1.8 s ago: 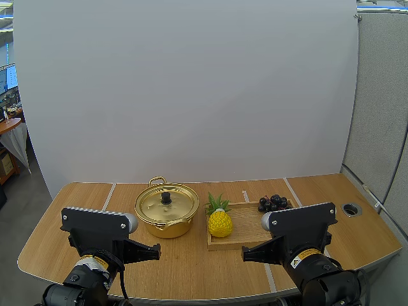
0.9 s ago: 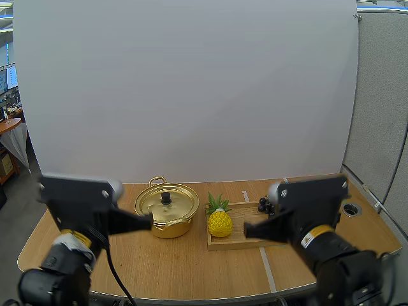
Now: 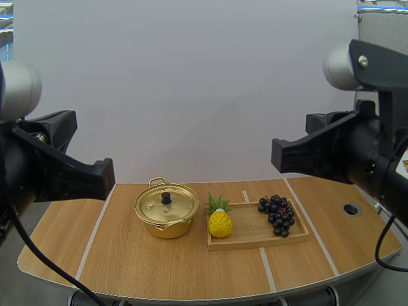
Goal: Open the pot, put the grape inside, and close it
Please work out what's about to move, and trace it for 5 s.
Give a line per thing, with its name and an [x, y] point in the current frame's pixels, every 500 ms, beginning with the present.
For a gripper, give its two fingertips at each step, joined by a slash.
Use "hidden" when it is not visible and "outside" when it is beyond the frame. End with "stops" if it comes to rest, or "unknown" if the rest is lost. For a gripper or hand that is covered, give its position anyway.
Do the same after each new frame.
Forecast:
gold pot lid with black knob: [167, 203] [167, 203] [167, 203] [167, 203] [167, 203] [167, 203] [167, 203] [167, 203] [166, 196] [163, 183] [161, 171]
left gripper: [65, 120]/[73, 120] [91, 126]/[98, 126] [110, 153]/[117, 153] [127, 165]/[137, 166] [145, 176]/[157, 178] [154, 185]/[167, 187] [157, 191]/[170, 193] [160, 197]/[172, 199] [160, 191]/[171, 194] [158, 179]/[168, 181] [157, 166]/[164, 168]
right gripper: [309, 122]/[316, 122] [309, 124]/[316, 124] [293, 164]/[301, 164] [281, 166]/[310, 165] [269, 168]/[318, 167] [266, 171]/[322, 169] [268, 174]/[323, 170] [270, 178]/[324, 172] stops

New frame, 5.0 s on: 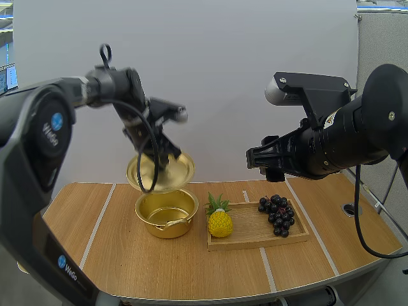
gold pot lid with black knob: [161, 171] [145, 59] hidden hidden hidden hidden hidden hidden hidden hidden hidden
left gripper: [157, 166]/[164, 168] [141, 54]/[150, 57] outside outside outside outside outside outside outside outside outside
right gripper: [271, 179]/[324, 172] [271, 179]/[324, 172] [271, 179]/[324, 172] [273, 177]/[323, 170] [269, 180]/[309, 173] [267, 187]/[300, 181] [271, 197]/[300, 190] [274, 207]/[301, 200] [275, 205]/[302, 198] [272, 203]/[299, 197] [269, 212]/[295, 205]

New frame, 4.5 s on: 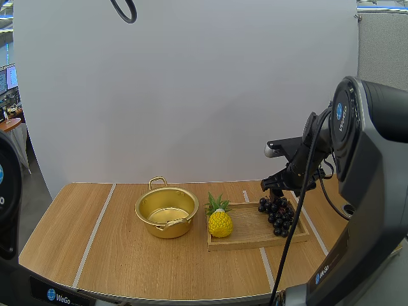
bunch of dark grapes: [278, 214] [278, 214] [278, 214] [277, 215] [277, 212] [276, 205] [274, 198] [258, 179] [237, 156] [214, 147] [177, 166]
right gripper: [272, 203]/[299, 197] [269, 212]/[295, 205] [269, 214]/[293, 207] [269, 217]/[290, 210] [268, 214]/[288, 208] [268, 205]/[286, 199] [268, 195]/[283, 190] [251, 174]/[267, 169] [229, 150]/[246, 145] [205, 140]/[222, 133] [169, 162]/[184, 155]

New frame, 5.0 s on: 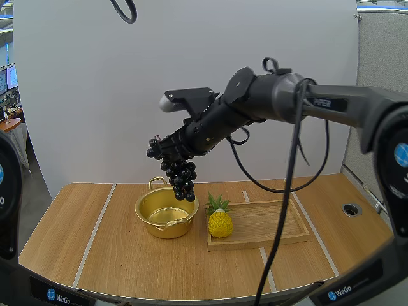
bunch of dark grapes: [175, 168] [172, 181] [166, 199] [167, 204] [169, 207] stops
right gripper: [166, 163]/[182, 157] [163, 178]/[178, 171] [157, 196]/[171, 190] [158, 204]/[171, 197] [159, 210]/[172, 203] [157, 213]/[175, 204] [154, 210]/[178, 198] [157, 176]/[187, 163] [179, 147]/[214, 133] [218, 183]/[261, 163] [256, 203]/[303, 182]

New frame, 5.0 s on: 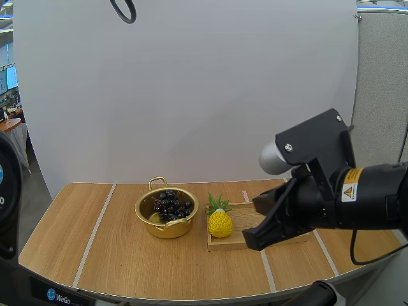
gold pot lid with black knob: hidden hidden hidden [104, 0] [121, 64] [138, 128] [151, 164] [160, 182] [168, 196] [166, 198] [166, 201]
left gripper: outside outside outside outside outside [140, 147]/[148, 150] [146, 158]/[154, 161] [155, 176]/[164, 179] [163, 191]/[171, 194] [162, 193]/[170, 197] [162, 198]/[170, 201]
right gripper: [256, 203]/[303, 182] [258, 205]/[305, 183] [259, 207]/[307, 185] [261, 208]/[309, 187] stops

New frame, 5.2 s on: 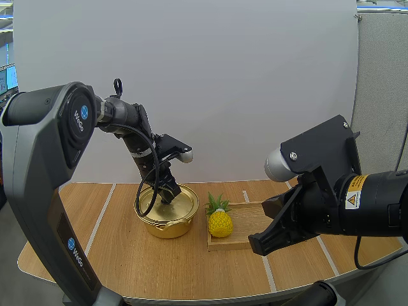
left gripper: [162, 200]/[170, 203] [159, 180]/[174, 188] [145, 117]/[165, 122] [96, 72]/[128, 60] [50, 54]/[89, 59] [35, 90]/[73, 97] [57, 147]/[86, 150] [73, 167]/[97, 167] [93, 184]/[109, 178] [98, 197]/[113, 194] [103, 210]/[118, 209]
right gripper: [265, 207]/[311, 186] [265, 207]/[311, 186] [265, 207]/[311, 186] [265, 207]/[311, 186] [270, 204]/[317, 185] [284, 184]/[334, 171] [294, 153]/[348, 151] [288, 164]/[335, 161] [284, 190]/[321, 183] [279, 202]/[315, 196] [274, 214]/[309, 208]

